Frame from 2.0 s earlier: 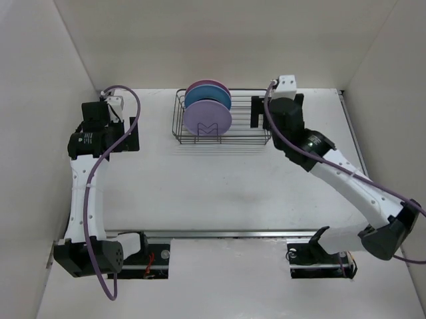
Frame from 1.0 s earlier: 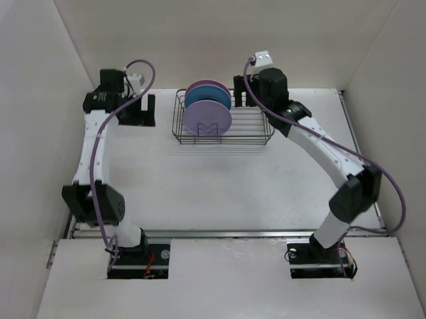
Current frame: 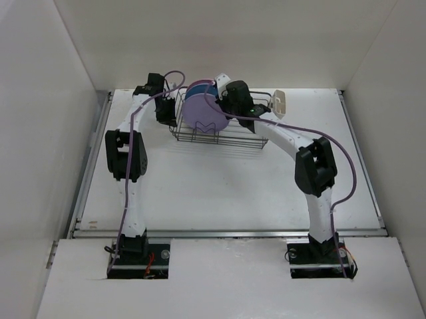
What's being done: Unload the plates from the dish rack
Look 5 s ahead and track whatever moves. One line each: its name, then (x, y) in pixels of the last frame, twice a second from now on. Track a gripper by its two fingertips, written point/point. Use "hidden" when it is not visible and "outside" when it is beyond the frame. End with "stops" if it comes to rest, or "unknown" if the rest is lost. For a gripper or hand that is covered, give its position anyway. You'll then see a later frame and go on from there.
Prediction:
purple plate: (206, 114) (212, 102) (204, 176) (212, 166) (209, 167) stops
robot's right gripper: (225, 107)/(227, 106) (235, 102)/(237, 101) (223, 171)/(225, 170) (213, 144)/(226, 136) (219, 111)/(224, 109) (215, 115)/(225, 110) (217, 117)/(225, 114) (219, 122)/(226, 119) (217, 118)/(224, 115) (216, 119)/(225, 116) (220, 116)/(220, 116)

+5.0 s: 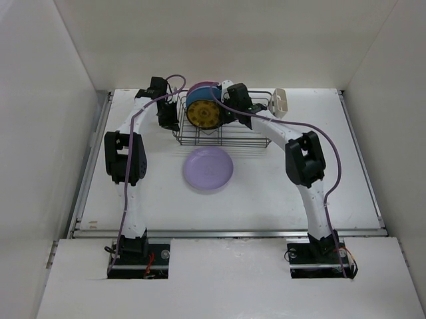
small yellow patterned plate: (204, 114) (216, 99) (242, 138) (259, 183) (260, 184) (260, 185) (260, 185) (260, 185) (260, 185) (259, 184) (256, 182)
small teal patterned plate: hidden (209, 114) (209, 114) (209, 114) (209, 114) (209, 114) (209, 113) (213, 105) (226, 105) (256, 179) (262, 182)
robot's left gripper: (178, 130)/(179, 130) (178, 130)/(180, 130) (178, 130)/(180, 130) (177, 129)/(184, 129) (176, 117)/(186, 118) (172, 114)/(184, 115) (170, 128)/(181, 128) (179, 128)/(181, 128) (181, 129)/(182, 129) stops
robot's right gripper: (221, 117)/(221, 117) (231, 96)/(231, 95) (266, 155)/(267, 155) (273, 194)/(274, 194) (268, 170)/(284, 173) (225, 114)/(239, 110) (216, 110)/(225, 107) (225, 108)/(225, 108) (243, 110)/(244, 110) (268, 186)/(269, 186) (269, 185)/(285, 191)

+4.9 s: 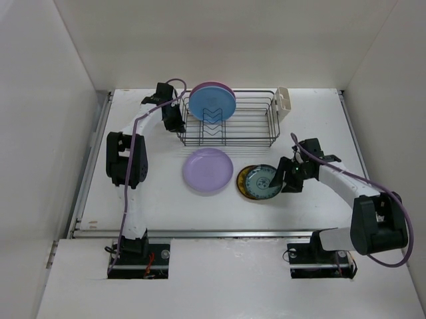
blue plate: (212, 104) (212, 104) (212, 104) (210, 100) (216, 65) (206, 167) (203, 183) (208, 169) stops
pink plate: (212, 99) (212, 99) (212, 99) hidden (214, 101) (214, 101) (214, 101) (214, 101) (214, 101) (212, 91) (216, 78)
robot's right gripper: (269, 186)/(281, 191) (255, 134)/(273, 135) (224, 93)/(233, 90) (233, 96)/(233, 96) (246, 65)/(246, 65) (227, 160)/(227, 160) (217, 153)/(229, 146) (214, 119)/(229, 112) (217, 98)/(234, 93) (232, 102)/(233, 101) (239, 71)/(240, 71)

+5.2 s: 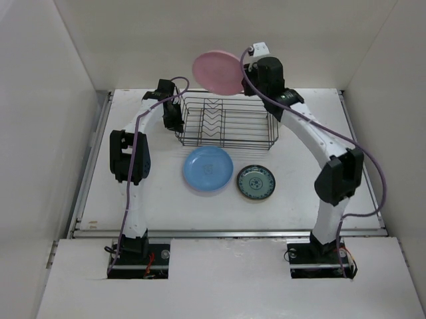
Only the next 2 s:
pink plate: (219, 73) (208, 155) (207, 170) stops
robot's left gripper: (181, 131)/(183, 131) (179, 131)/(182, 131) (175, 130)/(179, 129) (146, 107)/(156, 105) (82, 111)/(97, 101)
robot's right gripper: (243, 81)/(244, 81) (230, 162)/(231, 161) (223, 164)/(240, 155) (331, 101)/(358, 114) (361, 111)/(385, 132)

